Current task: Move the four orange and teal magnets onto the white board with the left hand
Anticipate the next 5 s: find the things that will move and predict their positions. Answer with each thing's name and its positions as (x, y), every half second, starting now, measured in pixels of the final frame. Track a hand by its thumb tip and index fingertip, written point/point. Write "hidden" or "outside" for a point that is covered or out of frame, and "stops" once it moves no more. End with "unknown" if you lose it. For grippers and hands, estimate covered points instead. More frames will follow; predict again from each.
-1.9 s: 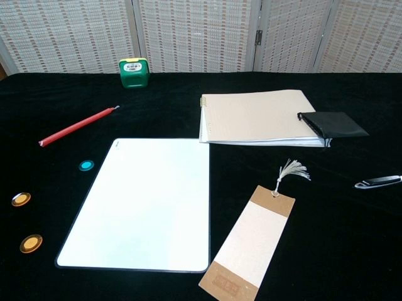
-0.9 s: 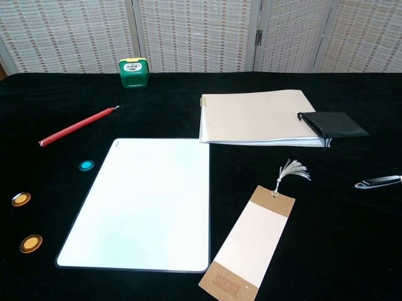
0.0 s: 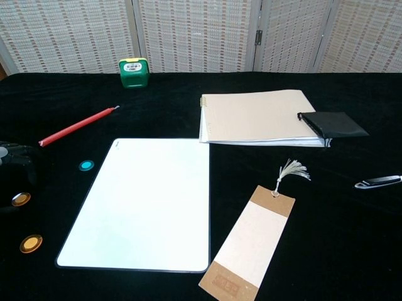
orange round magnet: (21, 199) (21, 199) (23, 196) (58, 176) (116, 180) (124, 187) stops
orange round magnet: (31, 243) (31, 243) (31, 243) (31, 243) (31, 243) (31, 243) (31, 243) (31, 243) (31, 243) (30, 244) (72, 203)
left robot hand: (16, 208)/(33, 182) (17, 209)/(31, 190) (18, 205)/(32, 188) (54, 184)/(67, 169) (112, 189)/(125, 174) (75, 186)/(96, 162) (33, 226)/(56, 202) (21, 250)/(46, 225) (22, 255)/(46, 231) (24, 256)/(41, 234) (67, 214)/(82, 195)

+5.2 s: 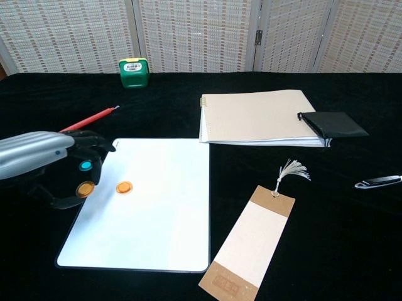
orange round magnet: (85, 189) (135, 183) (153, 185) (155, 189) stops
teal round magnet: (87, 166) (87, 166) (87, 166) (87, 166) (87, 166) (87, 166) (88, 165) (102, 160) (122, 159) (127, 164) (128, 164)
left robot hand: (82, 199)/(95, 182) (131, 192)/(144, 177) (147, 193)/(162, 178) (132, 179)/(147, 163) (98, 162)/(109, 148) (83, 173)/(94, 160) (85, 171)/(94, 159) (100, 167)/(109, 154) (119, 167)/(128, 154) (98, 157)/(112, 140) (30, 176)/(45, 158)

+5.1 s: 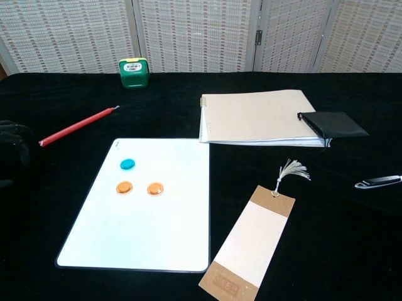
teal round magnet: hidden hidden hidden hidden hidden hidden (75, 175) (139, 165) (157, 163) (161, 165) (161, 167)
left robot hand: (11, 182)/(26, 164) outside outside outside outside outside (68, 183)/(81, 168) (133, 172)/(144, 157) (151, 169)/(161, 156) (154, 163)/(170, 141) (108, 122)/(125, 89)

